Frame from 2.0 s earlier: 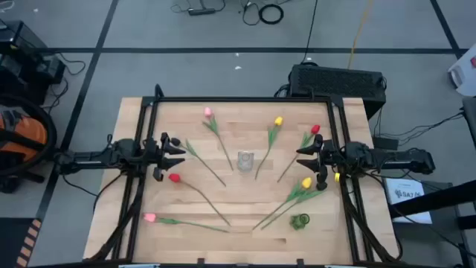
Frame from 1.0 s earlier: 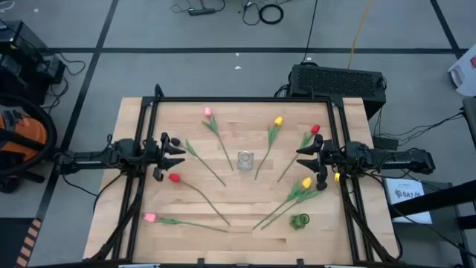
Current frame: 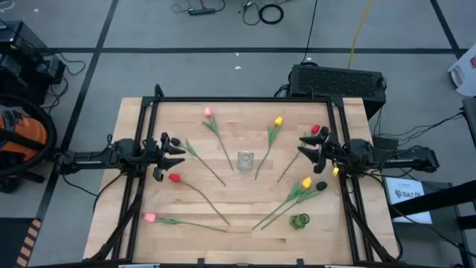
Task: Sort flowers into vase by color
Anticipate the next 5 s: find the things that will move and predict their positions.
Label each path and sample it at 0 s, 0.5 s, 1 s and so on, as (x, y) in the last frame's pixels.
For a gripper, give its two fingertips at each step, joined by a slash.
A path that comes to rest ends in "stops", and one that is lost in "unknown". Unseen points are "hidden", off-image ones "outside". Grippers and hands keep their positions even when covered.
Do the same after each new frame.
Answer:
yellow tulip: (271, 141) (271, 141) (271, 141) (271, 141) (271, 142) (269, 128) (295, 128) (311, 152) (328, 177) (329, 186) (324, 194)
robot's right gripper: (297, 146)/(299, 138) (277, 126)/(284, 119) (270, 120)/(279, 121) (266, 132)/(275, 134) (270, 139)/(275, 140) (269, 120)/(270, 120) (291, 126)/(292, 126) (300, 150)/(300, 150) (325, 178)/(325, 178) (323, 188)/(323, 188) (319, 192)/(319, 192)

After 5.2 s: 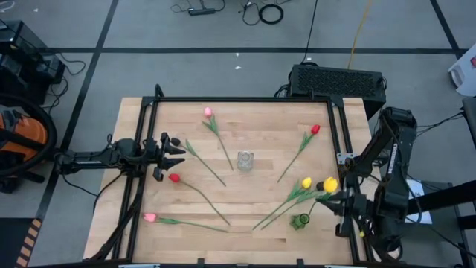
yellow tulip: (321, 197) (314, 204) (306, 210) (302, 204) stops
robot's left gripper: (186, 153)/(185, 160) (186, 153)/(185, 160) (186, 153)/(185, 160) (186, 153)/(185, 160) (186, 153)/(185, 160) (186, 153)/(185, 160) (186, 153)/(185, 160) (181, 148)/(178, 154) (179, 131)/(179, 135) (192, 138)/(196, 138) (199, 143)/(205, 141)
robot's right gripper: (316, 199)/(316, 199) (308, 211)/(308, 211) (300, 216)/(301, 211) (310, 214)/(308, 203) (315, 166)/(316, 161) (310, 139)/(311, 138) (301, 142)/(302, 140) (301, 141)/(301, 140) (303, 136)/(304, 135) (304, 139)/(305, 138) (309, 144)/(310, 142)

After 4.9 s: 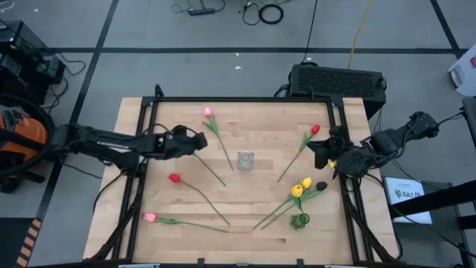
black tulip: (195, 155) (195, 155) (195, 155) (195, 155) (204, 132) (222, 117) (241, 119) (256, 121) (252, 124) (247, 127) (245, 130)
robot's left gripper: (202, 143)/(206, 141) (194, 150)/(200, 147) (192, 158)/(198, 155) (193, 156)/(194, 156) (207, 130)/(207, 130) (230, 102)/(230, 102) (253, 115)/(253, 115) (255, 129)/(255, 129) (251, 134)/(251, 134) (248, 131)/(248, 131) (247, 137)/(248, 137)

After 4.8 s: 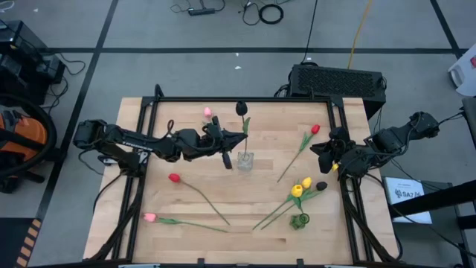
black tulip: (245, 129) (245, 131) (242, 135) (237, 137) (234, 137) stops
pink tulip: (216, 132) (216, 132) (216, 132) (216, 132) (216, 132) (216, 132) (216, 132) (215, 131) (215, 129) (202, 83) (199, 68)
robot's left gripper: (247, 135)/(247, 135) (247, 137)/(248, 139) (246, 141)/(247, 143) (242, 145)/(245, 156) (225, 146)/(229, 157) (202, 133)/(212, 135) (209, 132)/(219, 129) (212, 136)/(221, 132) (215, 128)/(215, 128) (203, 88)/(203, 88) (212, 81)/(212, 81)
robot's right gripper: (311, 148)/(312, 146) (311, 148)/(312, 146) (311, 148)/(312, 146) (311, 145)/(312, 144) (311, 142)/(313, 141) (311, 139)/(313, 138) (311, 139)/(313, 138) (311, 142)/(313, 140) (311, 142)/(313, 141) (311, 141)/(313, 140) (311, 138)/(313, 137)

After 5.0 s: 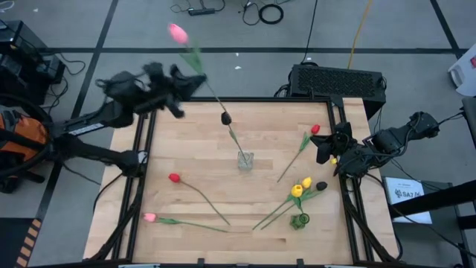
pink tulip: (199, 68) (253, 106) (276, 123) (277, 128) (277, 130) (277, 132) (320, 106) (340, 127) (341, 168) (336, 193) (328, 203)
robot's left gripper: (212, 81)/(212, 81) (269, 124)/(269, 124) (275, 132)/(275, 132) (276, 138)/(276, 138) (275, 140)/(275, 140) (275, 139)/(275, 142) (268, 126)/(268, 134) (239, 114)/(239, 124) (221, 118)/(222, 128) (214, 119)/(213, 127) (214, 119)/(213, 127)
robot's right gripper: (311, 138)/(313, 137) (304, 138)/(305, 136) (292, 145)/(294, 138) (278, 142)/(281, 132) (270, 137)/(273, 129) (269, 134)/(269, 133) (310, 108)/(310, 108) (328, 135)/(328, 135) (334, 176)/(334, 176) (326, 195)/(326, 195) (319, 201)/(319, 201)

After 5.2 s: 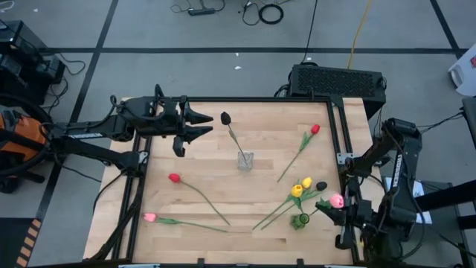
pink tulip: (325, 206) (318, 209) (310, 212) (307, 213) stops
robot's left gripper: (214, 119)/(213, 127) (214, 119)/(213, 128) (214, 119)/(213, 128) (214, 119)/(213, 128) (214, 120)/(213, 128) (214, 122)/(214, 131) (212, 132)/(212, 141) (208, 135)/(207, 144) (197, 132)/(197, 140) (196, 132)/(196, 140) (195, 136)/(196, 144)
robot's right gripper: (316, 203)/(316, 203) (306, 209)/(306, 209) (302, 212)/(302, 211) (304, 212)/(304, 211) (303, 216)/(306, 208) (318, 211)/(320, 204) (337, 190)/(340, 187) (325, 164)/(327, 164) (313, 146)/(313, 146) (305, 132)/(306, 132) (309, 136)/(315, 137)

